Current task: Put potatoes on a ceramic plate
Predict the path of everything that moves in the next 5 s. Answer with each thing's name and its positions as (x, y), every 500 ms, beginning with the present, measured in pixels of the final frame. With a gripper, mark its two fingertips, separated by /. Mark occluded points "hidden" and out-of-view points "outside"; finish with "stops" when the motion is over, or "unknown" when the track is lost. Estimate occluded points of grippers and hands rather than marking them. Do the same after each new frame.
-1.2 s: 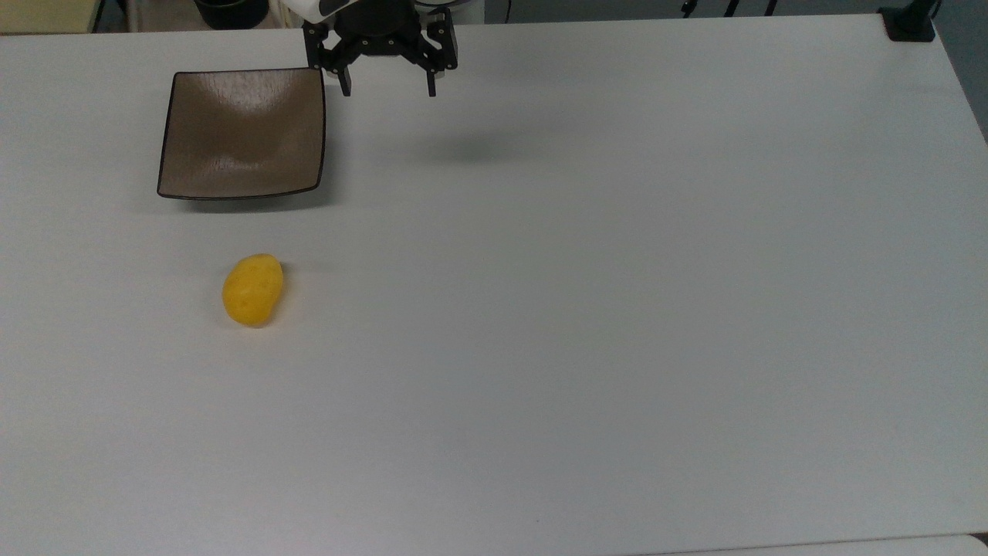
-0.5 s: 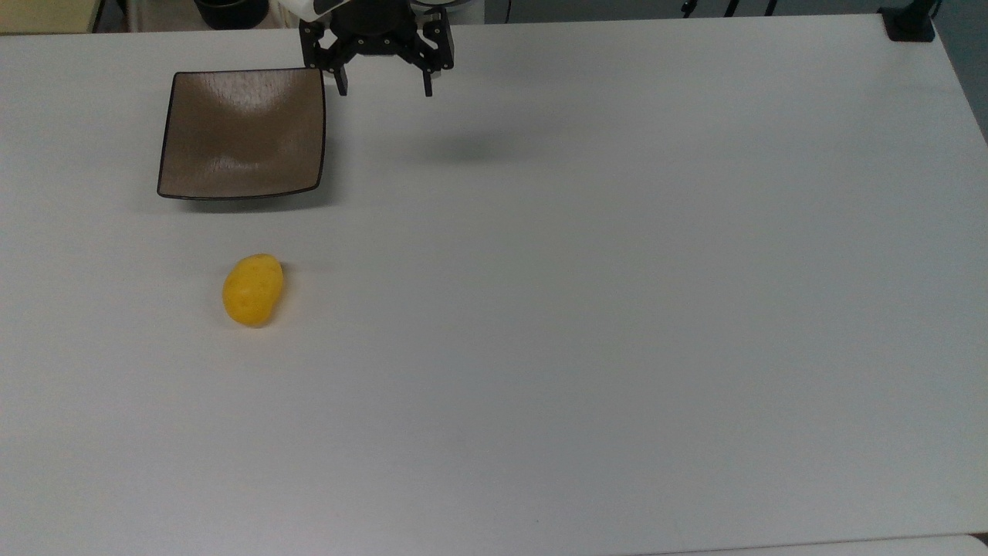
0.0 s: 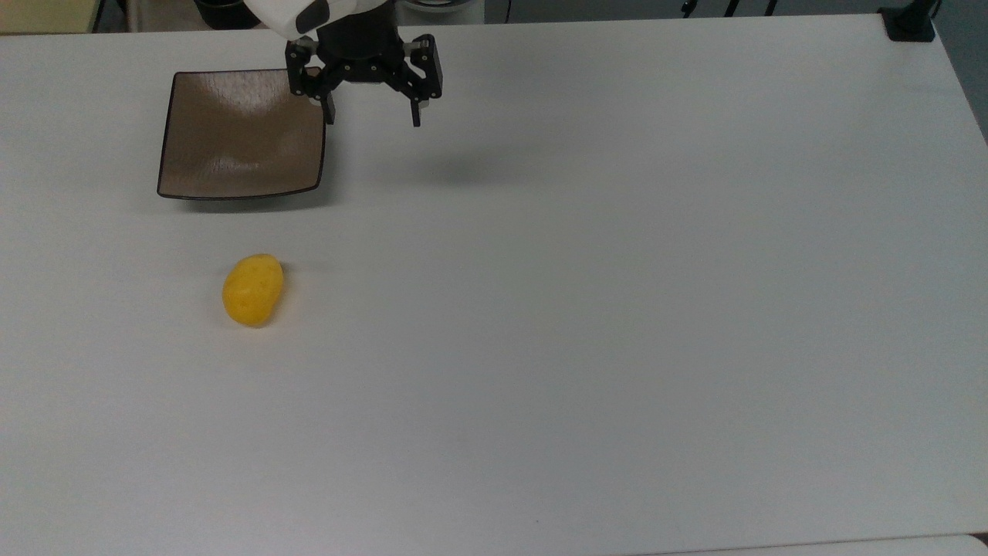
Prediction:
yellow potato: (253, 290) (253, 290) (253, 290) (253, 290) (253, 290) (253, 290) (253, 290) (242, 293) (226, 290) (215, 254) (238, 199)
gripper: (335, 116)/(413, 118) (287, 159)/(367, 166) (244, 199)/(322, 212) (217, 218)/(291, 235) (201, 238)/(273, 256) (209, 264)/(278, 282) (215, 276)/(283, 291) (227, 284)/(275, 294) (206, 283)/(255, 298) (193, 246)/(243, 263) (219, 187)/(269, 200)

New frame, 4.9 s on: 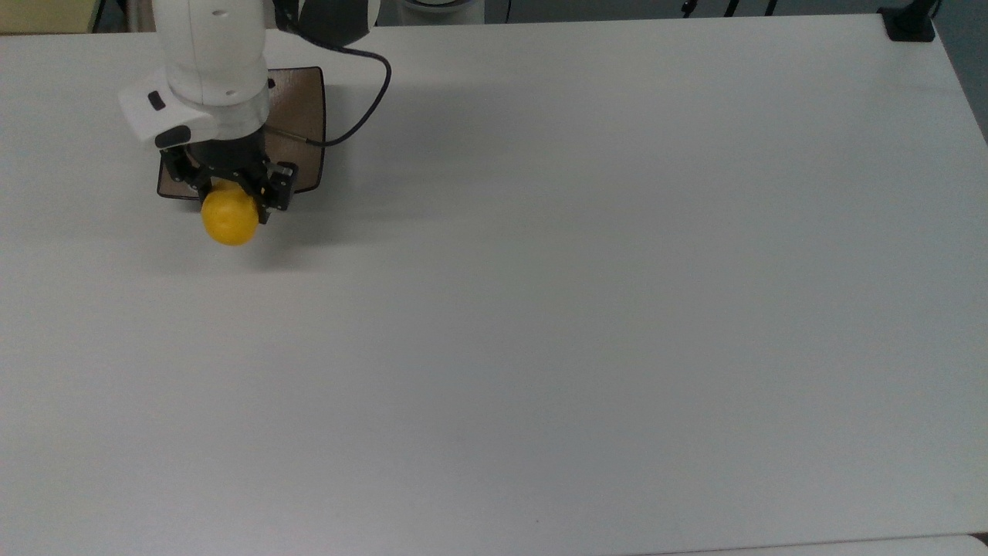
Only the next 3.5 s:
yellow potato: (230, 212) (254, 160) (251, 129) (251, 131) (255, 141) stops
gripper: (211, 202)/(261, 217) (234, 158)/(288, 169) (230, 154)/(299, 167) (229, 142)/(299, 155) (265, 110)/(339, 122) (374, 96)/(451, 103) (406, 96)/(483, 101) (388, 88)/(465, 89)

